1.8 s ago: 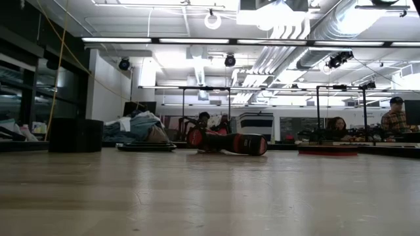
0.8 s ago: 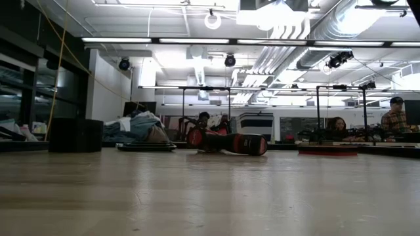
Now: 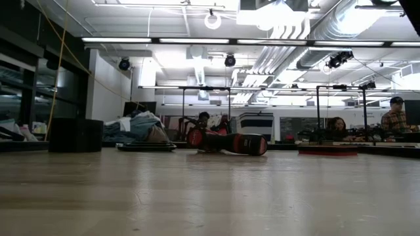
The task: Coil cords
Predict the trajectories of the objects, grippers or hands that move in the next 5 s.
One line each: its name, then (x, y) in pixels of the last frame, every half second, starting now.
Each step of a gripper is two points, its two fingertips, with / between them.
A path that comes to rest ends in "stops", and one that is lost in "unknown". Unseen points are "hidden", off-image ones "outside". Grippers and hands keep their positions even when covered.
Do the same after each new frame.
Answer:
dark grey cord: hidden hidden hidden hidden (157, 9) (140, 25) (137, 24) (138, 22) (138, 22) (127, 15) (111, 4)
robot's right gripper: outside outside outside outside outside outside outside/(152, 0) outside/(142, 2) outside outside outside

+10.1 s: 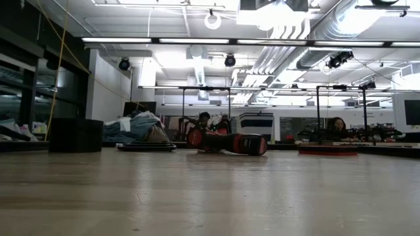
dark grey cord: hidden hidden (223, 7) (235, 10) (202, 20) (164, 26) (121, 23) (79, 15) (112, 6) (147, 22) (151, 17)
robot's right gripper: outside outside outside outside outside outside outside outside outside outside/(131, 8) outside

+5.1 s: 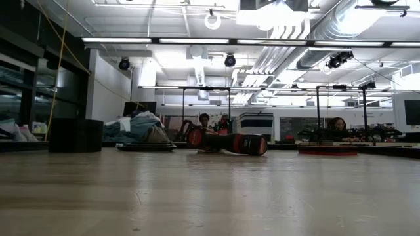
dark grey cord: (151, 14) (154, 17) (156, 20) (140, 16) (163, 19) (161, 19) (156, 19) (156, 19) (150, 17) (152, 12) (155, 6)

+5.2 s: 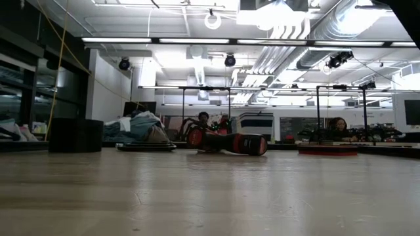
dark grey cord: (155, 4) (158, 8) (162, 13) (162, 15) (162, 17) (161, 18) hidden hidden hidden hidden hidden

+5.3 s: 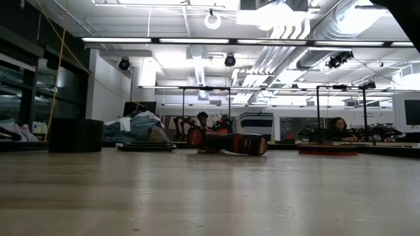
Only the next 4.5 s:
dark grey cord: hidden hidden hidden hidden hidden hidden hidden hidden (141, 21) (149, 16)
robot's right gripper: outside outside outside outside outside outside outside outside (163, 7)/(164, 7) (159, 7)/(165, 16)

